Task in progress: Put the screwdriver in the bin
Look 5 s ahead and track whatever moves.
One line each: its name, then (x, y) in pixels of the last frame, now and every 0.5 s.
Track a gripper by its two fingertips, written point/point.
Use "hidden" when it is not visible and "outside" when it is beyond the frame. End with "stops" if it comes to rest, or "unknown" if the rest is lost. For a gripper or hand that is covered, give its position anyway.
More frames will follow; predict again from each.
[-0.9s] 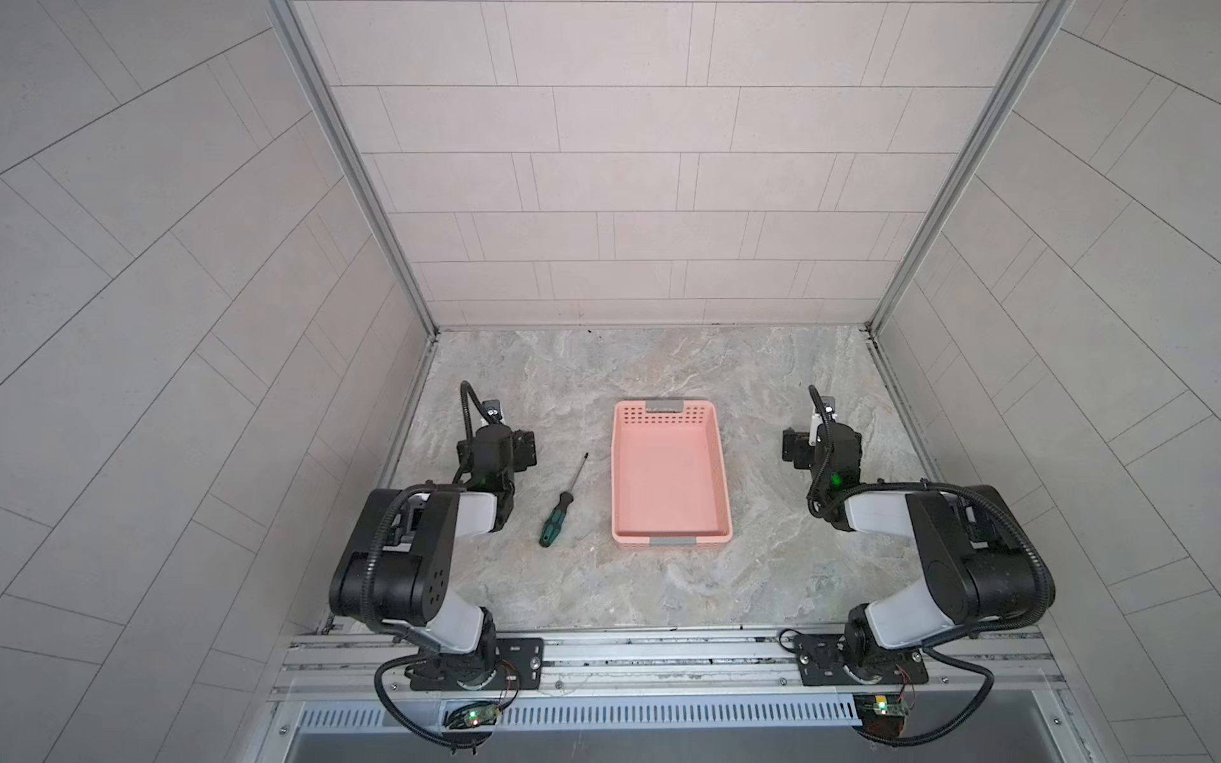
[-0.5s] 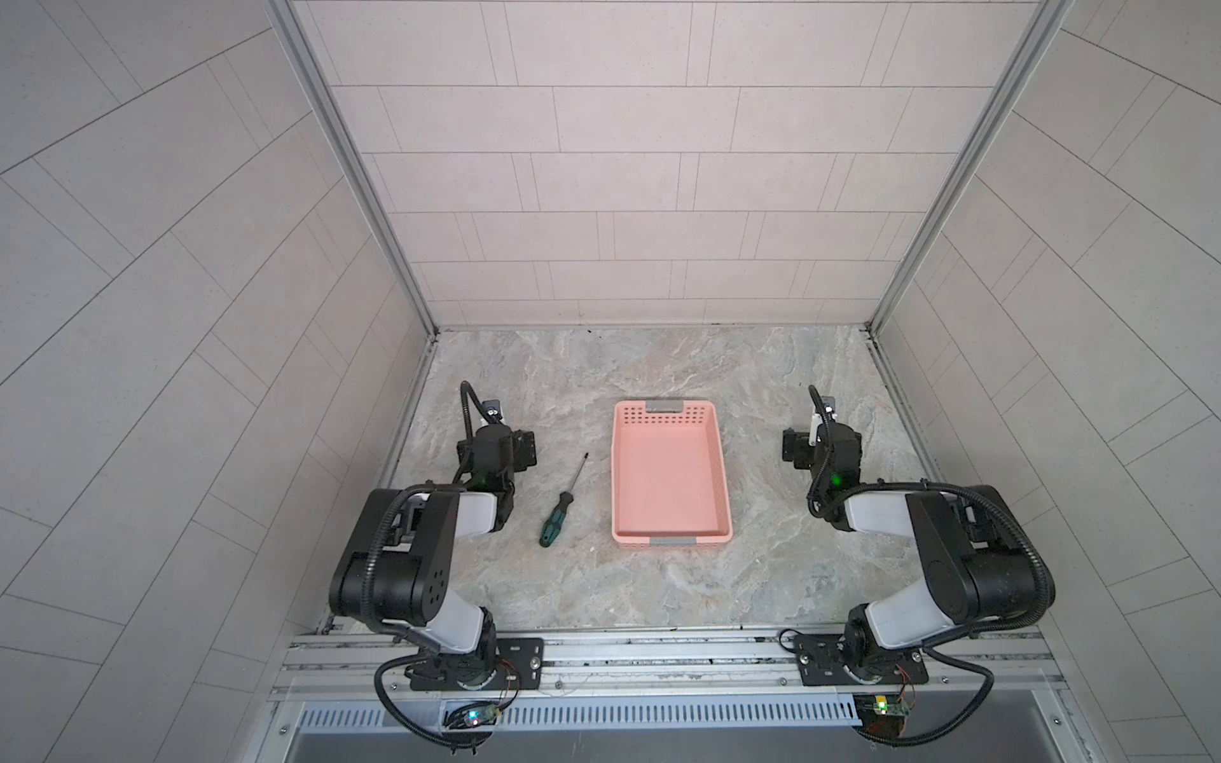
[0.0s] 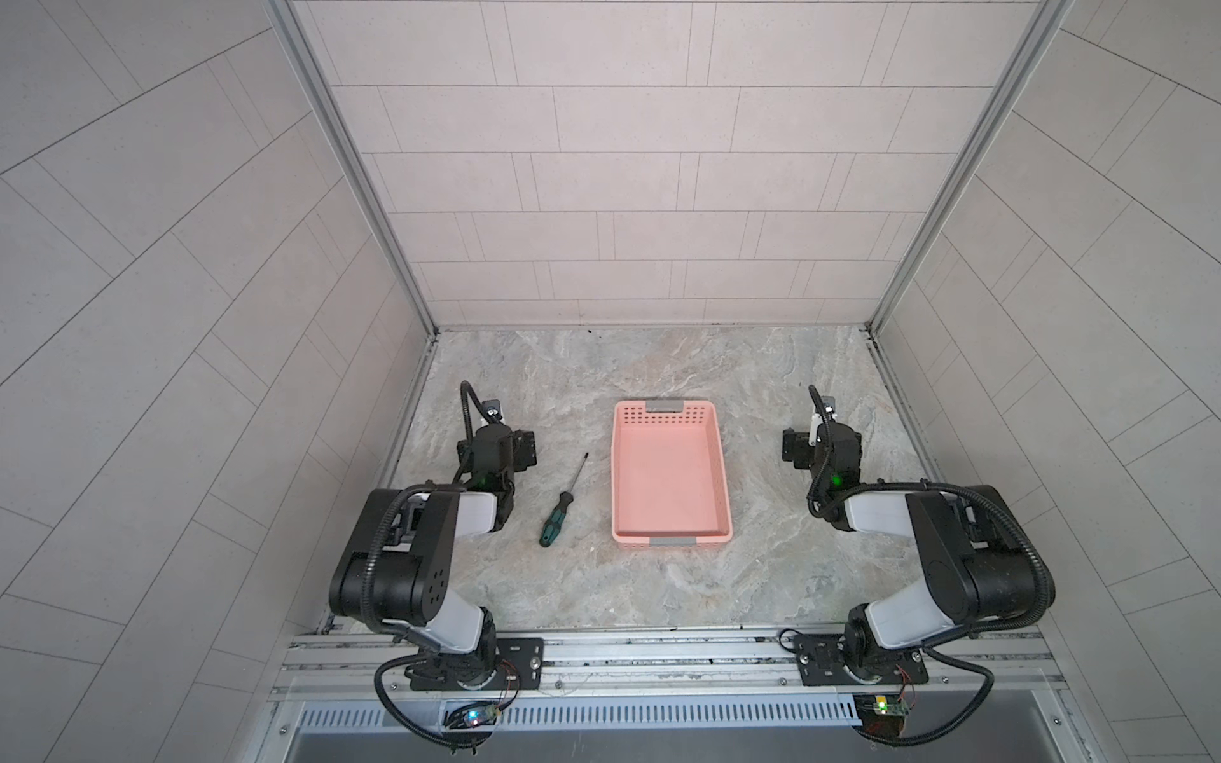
green-handled screwdriver: (561, 505) (561, 505) (561, 505) (561, 505) (561, 505) (561, 506) (561, 507) (561, 478) (627, 457) (672, 472) (672, 482)
left gripper: (479, 458)/(530, 456) (479, 458)/(530, 456) (469, 425)/(523, 419) (502, 466)/(557, 463) (529, 512)/(578, 512) (535, 524)/(579, 524) (547, 519)/(570, 522) (551, 488)/(568, 491) (616, 467)/(632, 472) (658, 481)/(674, 489) (652, 486)/(683, 499)
right gripper: (788, 454)/(837, 456) (788, 454)/(837, 456) (791, 447)/(840, 450) (788, 429)/(806, 415) (783, 438)/(777, 415) (778, 456)/(769, 435) (776, 456)/(765, 435) stops

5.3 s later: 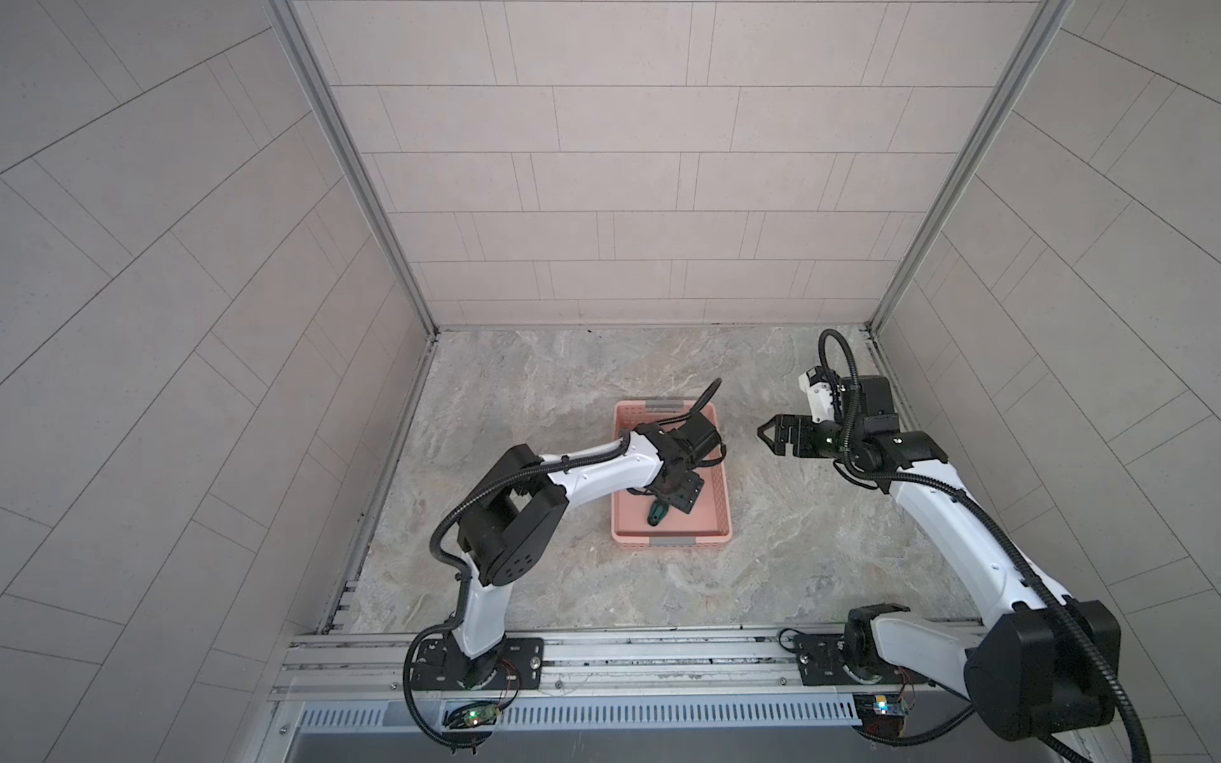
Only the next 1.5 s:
left gripper: (649, 488)/(689, 505) (596, 438)/(643, 451) (497, 430)/(549, 432) (486, 454)/(538, 454)
right gripper: (771, 450)/(759, 429) (788, 451)/(780, 427) (806, 453)/(822, 439) (805, 460)/(847, 467)

